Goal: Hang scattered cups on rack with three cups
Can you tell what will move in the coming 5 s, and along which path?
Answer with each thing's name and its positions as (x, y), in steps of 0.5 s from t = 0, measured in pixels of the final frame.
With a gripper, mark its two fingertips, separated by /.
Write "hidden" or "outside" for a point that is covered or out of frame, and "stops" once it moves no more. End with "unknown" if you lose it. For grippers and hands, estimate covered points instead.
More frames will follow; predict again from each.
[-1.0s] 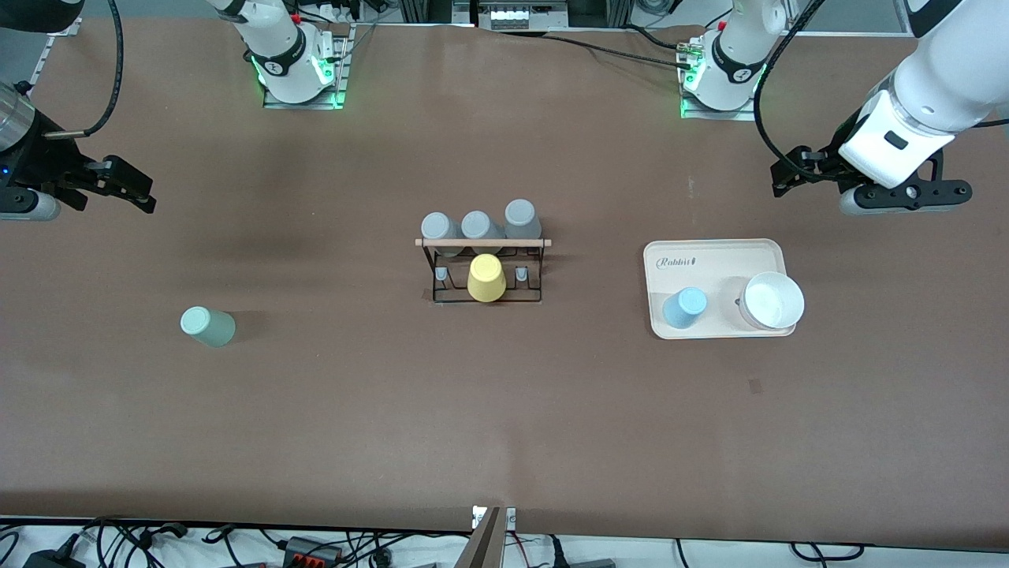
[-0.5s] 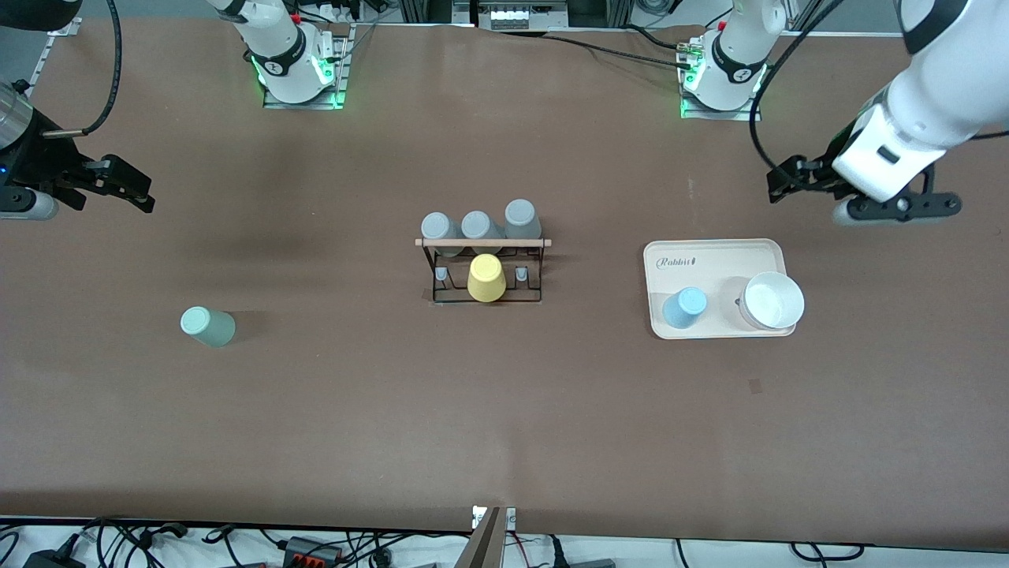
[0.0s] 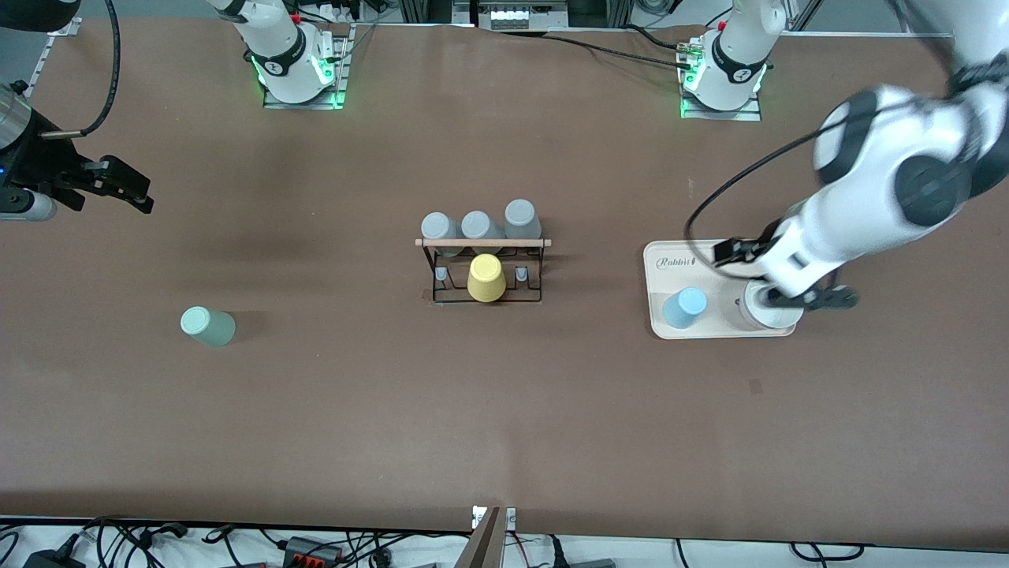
light blue cup: (683, 308) (683, 308) (683, 308) (683, 309) (672, 309) (616, 299) (560, 289) (522, 282) hidden (516, 287) (519, 286)
mint green cup: (208, 325) (208, 325) (208, 325) (208, 325) (208, 325) (208, 326) (208, 327) (207, 328) (220, 319) (258, 302) (328, 291)
robot's left gripper: (720, 260)/(771, 261) (671, 294)/(715, 297) (670, 297)/(713, 301) (670, 302)/(701, 305) (678, 305)/(708, 307) (586, 268)/(619, 265) (527, 256)/(560, 251) (509, 268)/(542, 263) (510, 271)/(543, 269) (573, 296)/(624, 285) (699, 262)/(759, 249)
robot's right gripper: (84, 205)/(147, 208) (89, 209)/(151, 212) (97, 213)/(158, 215) (114, 260)/(169, 265) (145, 308)/(193, 308) (167, 321)/(211, 320) (181, 321)/(212, 320) (180, 329)/(210, 327) (184, 315)/(218, 313) (220, 295)/(254, 292) (308, 272)/(343, 273)

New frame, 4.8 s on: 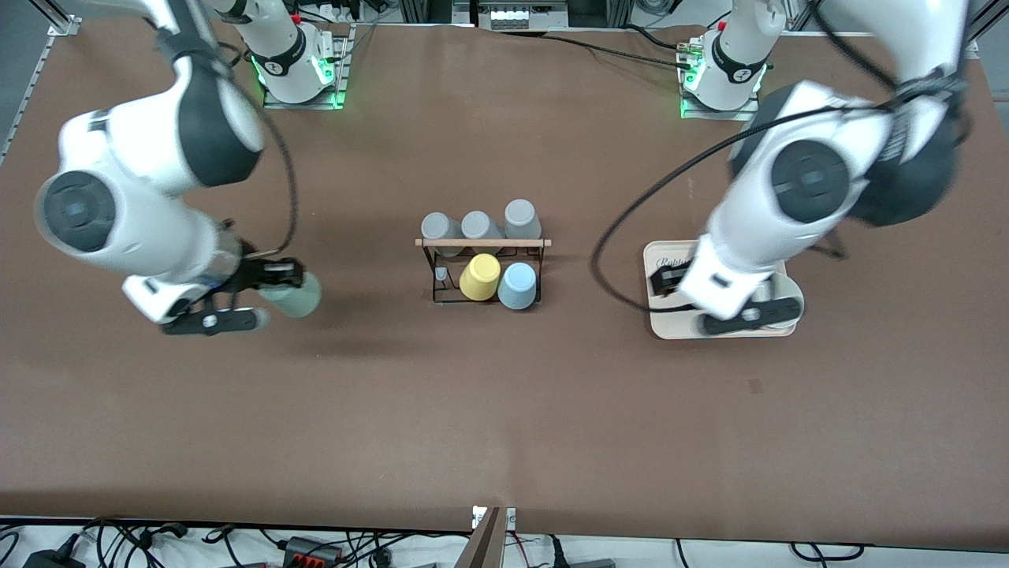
mint green cup: (288, 292) (374, 291) (421, 289) (443, 287) stops
robot's left gripper: (666, 289)/(721, 278) (731, 235)/(791, 220) (733, 215)/(792, 205) (768, 217)/(827, 220) (784, 205)/(845, 209) (783, 202)/(845, 202) (783, 202)/(844, 201) (780, 201)/(842, 201) stops
robot's right gripper: (263, 284)/(298, 282) (358, 270)/(392, 274) (409, 276)/(442, 280) (422, 275)/(453, 280) (426, 270)/(456, 275) (414, 274)/(461, 280) (266, 294)/(318, 310) (138, 276)/(195, 287) (97, 231)/(159, 240) (106, 210)/(167, 218) (106, 211)/(167, 218)

